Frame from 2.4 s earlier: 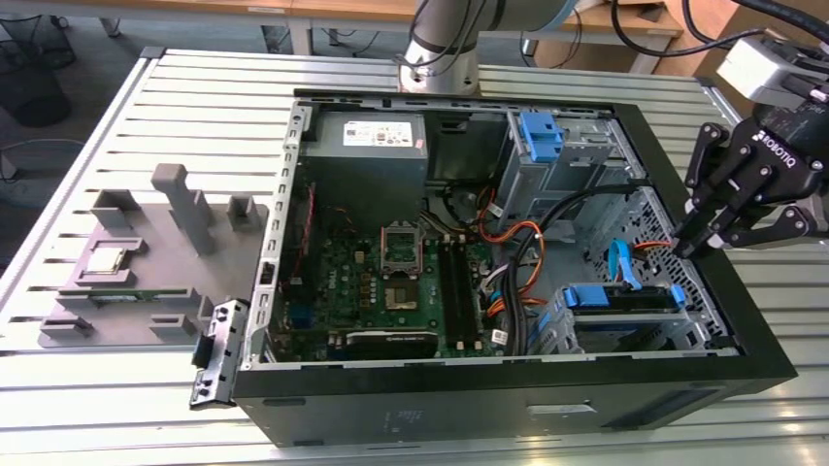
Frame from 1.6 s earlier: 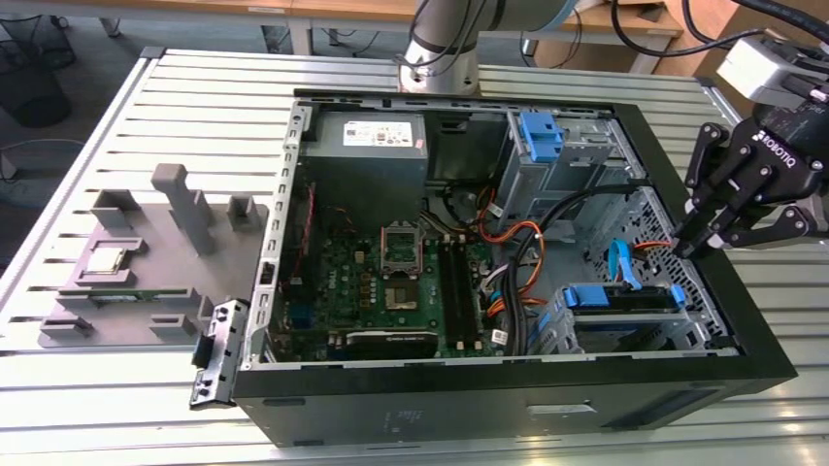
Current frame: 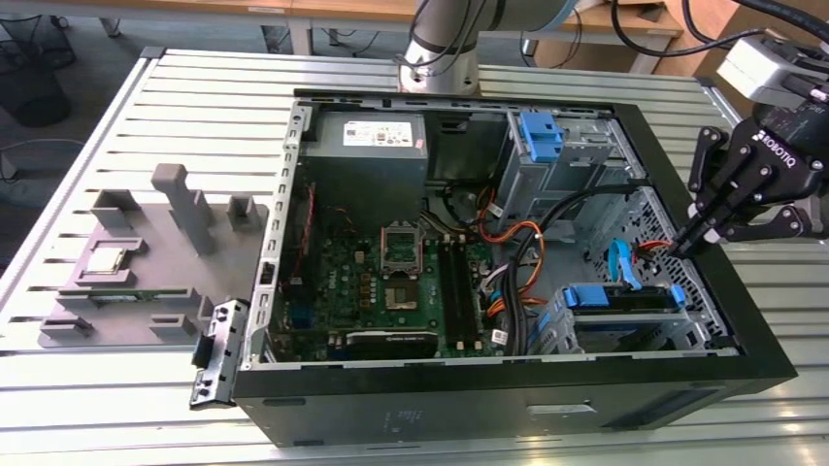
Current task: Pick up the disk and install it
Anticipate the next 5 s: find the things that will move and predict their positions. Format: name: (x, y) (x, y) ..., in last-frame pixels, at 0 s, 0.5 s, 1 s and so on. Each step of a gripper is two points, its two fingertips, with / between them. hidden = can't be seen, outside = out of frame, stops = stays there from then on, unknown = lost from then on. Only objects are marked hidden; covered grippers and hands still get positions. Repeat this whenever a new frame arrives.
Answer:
SATA power cable with black connector: (658, 246) (654, 247) (650, 247) (646, 248) (642, 249) (645, 253) (646, 256) (646, 259) (646, 261) stops
gripper: (691, 243)/(694, 248) (689, 243)/(693, 248) (680, 243)/(683, 249) (670, 244)/(674, 250) (668, 247)/(671, 252) (668, 252)/(671, 258) (670, 256)/(674, 262) (672, 260)/(676, 266) (672, 263)/(676, 269) stops

